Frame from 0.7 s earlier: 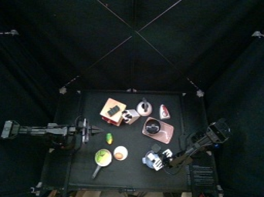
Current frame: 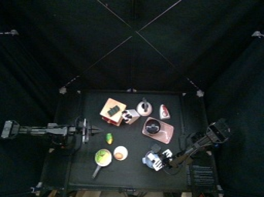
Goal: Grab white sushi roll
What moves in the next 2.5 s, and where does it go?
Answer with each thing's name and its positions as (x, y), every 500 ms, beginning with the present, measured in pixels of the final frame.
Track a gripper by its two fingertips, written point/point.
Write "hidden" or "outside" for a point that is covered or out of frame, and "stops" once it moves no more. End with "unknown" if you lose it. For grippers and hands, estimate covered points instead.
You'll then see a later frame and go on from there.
robot's right gripper: (151, 162)/(157, 155) (149, 159)/(155, 152) (147, 155)/(154, 148) (148, 158)/(154, 152) (149, 161)/(155, 155) (149, 162)/(155, 156)

